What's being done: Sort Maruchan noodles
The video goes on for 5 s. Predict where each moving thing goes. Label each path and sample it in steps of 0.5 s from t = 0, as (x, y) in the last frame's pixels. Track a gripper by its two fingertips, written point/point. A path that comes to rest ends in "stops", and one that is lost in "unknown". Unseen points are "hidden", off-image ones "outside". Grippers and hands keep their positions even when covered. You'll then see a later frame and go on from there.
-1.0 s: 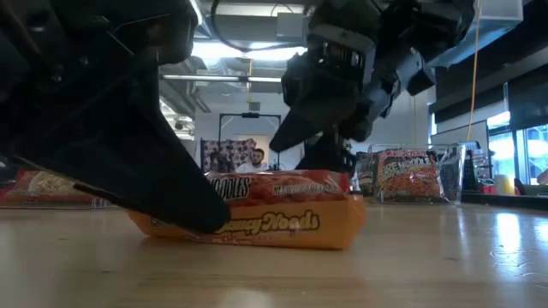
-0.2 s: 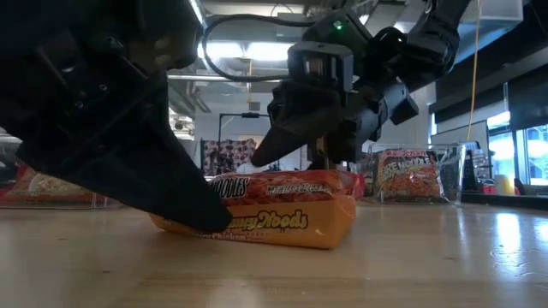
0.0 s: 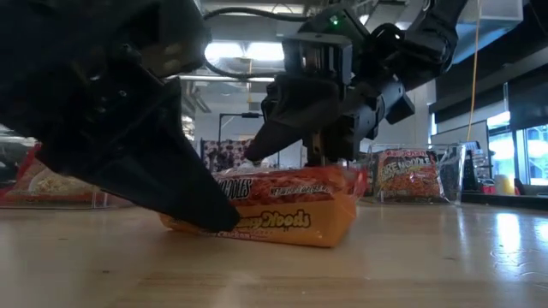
orange and red noodle packet: (265, 207) (276, 197) (272, 155) (382, 7) hidden hidden hidden hidden hidden hidden hidden
robot's left gripper: (227, 224)/(236, 226) (231, 224)/(241, 226) (166, 206)/(158, 196) (84, 134)/(37, 93) (142, 139)/(123, 107) (205, 149)/(207, 128) (213, 150)/(216, 131) (217, 148)/(221, 129) (217, 148)/(221, 129) (234, 127)/(242, 101) (245, 115)/(251, 88)
robot's right gripper: (253, 170)/(268, 227) (247, 164)/(258, 213) (256, 133)/(258, 164) outside outside outside outside outside outside outside outside

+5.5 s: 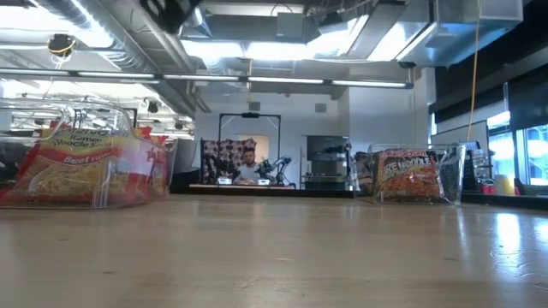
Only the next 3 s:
robot's left gripper: outside (200, 31)/(200, 31) (161, 61)/(160, 61) (143, 72)/(143, 72) stops
robot's right gripper: outside outside (420, 12)/(419, 12) (457, 15)/(457, 15) (447, 68)/(447, 69) stops

